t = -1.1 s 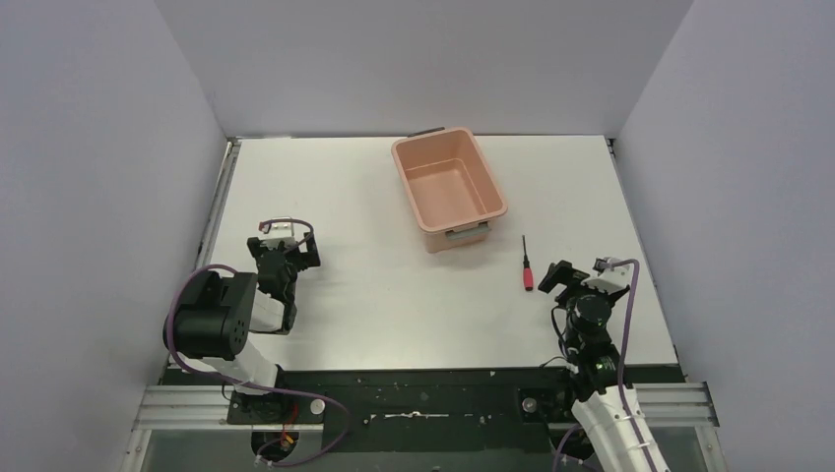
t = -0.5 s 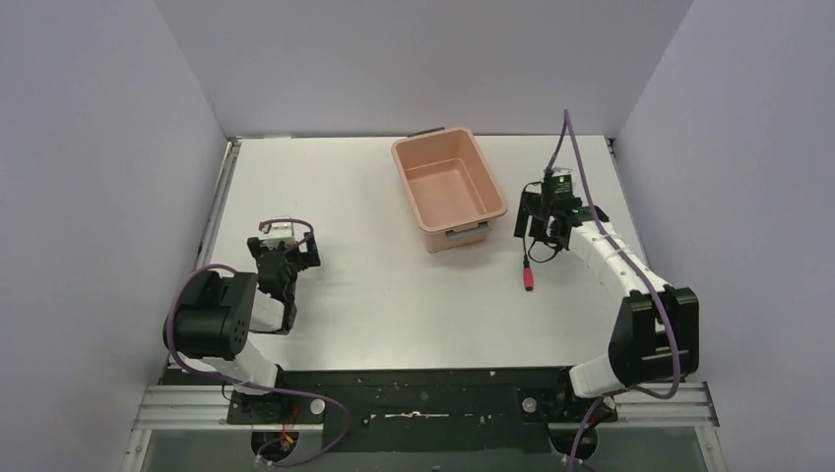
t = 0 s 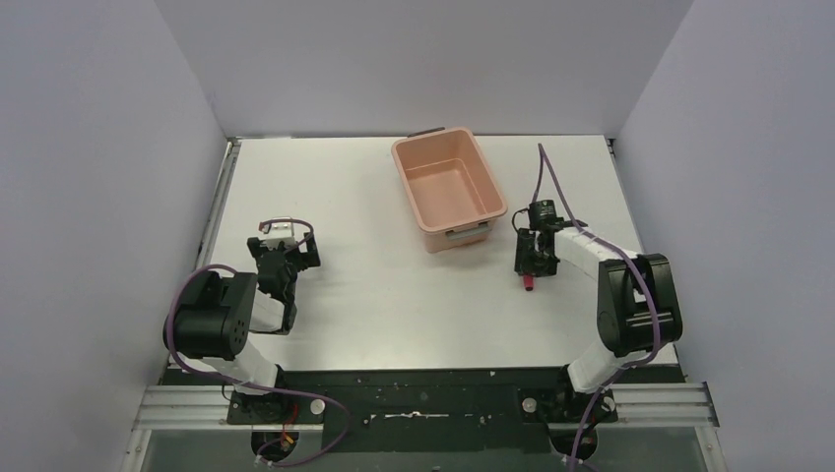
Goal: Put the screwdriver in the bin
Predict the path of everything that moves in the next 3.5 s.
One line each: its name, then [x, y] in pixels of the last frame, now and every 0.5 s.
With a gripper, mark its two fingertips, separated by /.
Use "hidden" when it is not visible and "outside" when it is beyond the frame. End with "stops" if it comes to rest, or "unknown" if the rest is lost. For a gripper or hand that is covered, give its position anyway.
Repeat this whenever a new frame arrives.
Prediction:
red-handled screwdriver: [527, 265] [544, 201] [527, 148] [438, 158] hidden [437, 210] stops
right gripper: [521, 271]/[536, 272] [538, 205]/[552, 206] [522, 154]/[535, 156] [433, 179]/[446, 179] [429, 210]/[448, 209] [419, 201]/[463, 198] [487, 215]/[553, 210] [521, 272]/[586, 276]

